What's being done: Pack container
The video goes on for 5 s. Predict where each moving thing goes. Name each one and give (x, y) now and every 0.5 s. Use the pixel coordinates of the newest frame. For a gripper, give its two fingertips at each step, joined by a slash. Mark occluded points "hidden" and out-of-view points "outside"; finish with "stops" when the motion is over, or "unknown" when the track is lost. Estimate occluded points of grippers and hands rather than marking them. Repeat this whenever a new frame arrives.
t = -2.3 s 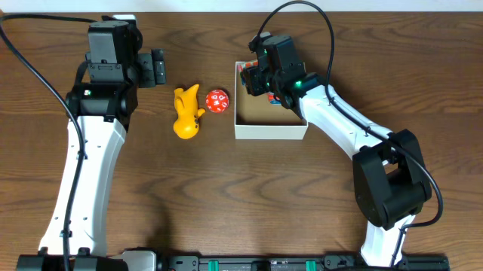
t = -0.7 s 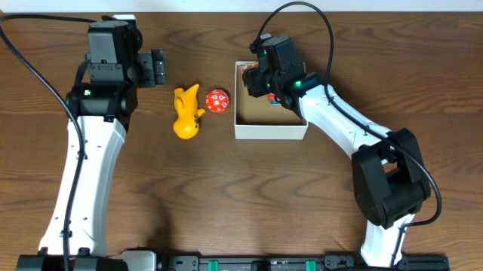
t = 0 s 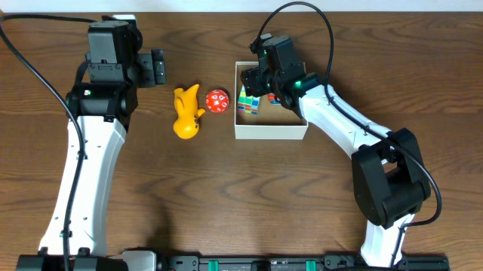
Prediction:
robot's right gripper: (241, 77)/(264, 70) (253, 90)/(260, 88) (255, 100)/(255, 100) (256, 116)/(256, 116) (253, 113)/(253, 113) (254, 97)/(254, 97) (253, 76)/(255, 75) (304, 51)/(337, 50) (351, 51)/(386, 55) (340, 73)/(373, 76) (312, 86)/(343, 86)

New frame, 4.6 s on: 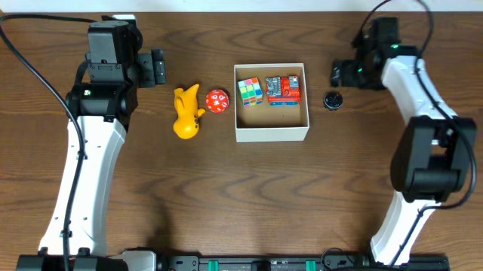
robot's right gripper: (330, 80)/(362, 83) (313, 87)/(344, 87) (315, 87)/(347, 86) (314, 90)/(345, 89) (321, 85)/(353, 85) (321, 78)/(353, 78) (321, 78)/(353, 78) (321, 78)/(353, 78) (319, 91)/(350, 95) (323, 96)/(346, 100) (326, 94)/(343, 97)

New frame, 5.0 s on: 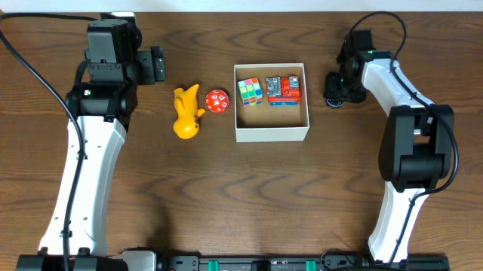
small round black object: (334, 99) (311, 69) (276, 95) (258, 121) stops
yellow rubber animal toy: (187, 112) (187, 112) (187, 112) (187, 112) (187, 112) (187, 112) (187, 112) (187, 112) (187, 112) (189, 114) (169, 53)
robot's left gripper: (108, 53)/(153, 53) (108, 53)/(153, 53) (108, 53)/(153, 53) (108, 53)/(153, 53) (108, 53)/(153, 53) (108, 53)/(153, 53) (109, 46)/(154, 46) (141, 61)/(173, 63) (159, 103)/(189, 105) (183, 113)/(193, 113) (163, 70)/(166, 70)
robot's right gripper: (326, 94)/(343, 97) (312, 48)/(330, 50) (267, 82)/(285, 75) (265, 75)/(285, 66) (341, 41)/(377, 41) (359, 44)/(395, 47) stops

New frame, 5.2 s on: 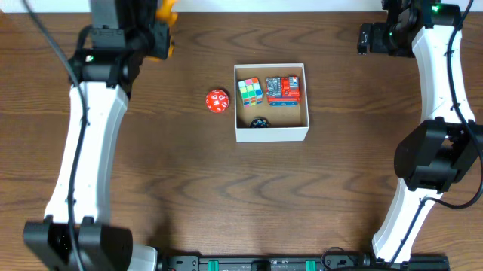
yellow rubber animal toy: (161, 27) (226, 58) (268, 86) (265, 105) (267, 110) stops
red many-sided die: (217, 101) (217, 101) (217, 101) (217, 101) (217, 101) (217, 101) (218, 101) (219, 101) (220, 102) (211, 96) (242, 54)
robot's left gripper: (158, 21)/(161, 21) (251, 43)/(252, 44) (265, 85)/(266, 86) (260, 94)/(265, 104) (260, 86)/(267, 104) (211, 54)/(233, 65) (198, 94)/(212, 90) (201, 92)/(221, 84) (207, 101)/(226, 93) (208, 99)/(213, 97) (230, 26)/(235, 26)

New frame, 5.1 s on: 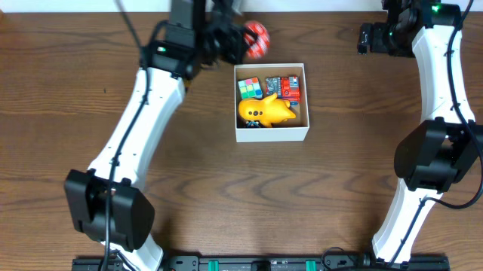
red many-sided die: (254, 40) (273, 79) (283, 98) (283, 115) stops
robot's left gripper: (253, 36)/(257, 38) (281, 79)/(283, 82) (281, 90)/(289, 102) (279, 87)/(291, 105) (279, 97)/(279, 98) (281, 114)/(281, 114) (278, 121)/(278, 121) (277, 120)/(278, 120) (264, 82)/(269, 87) (158, 59)/(192, 53) (138, 61)/(172, 51)

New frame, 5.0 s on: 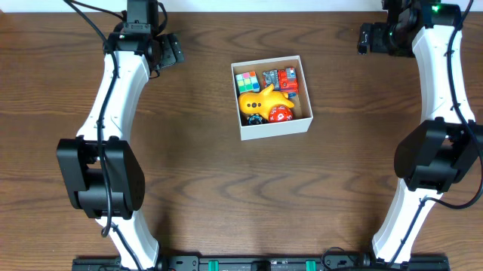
robot's right gripper: (359, 44)/(395, 48) (359, 44)/(395, 48) (359, 44)/(395, 48) (365, 36)/(403, 40) (425, 8)/outside (427, 88)/outside (378, 115)/(428, 114) (354, 139)/(399, 133) (348, 149)/(392, 143) (347, 154)/(389, 147) (347, 154)/(390, 147)

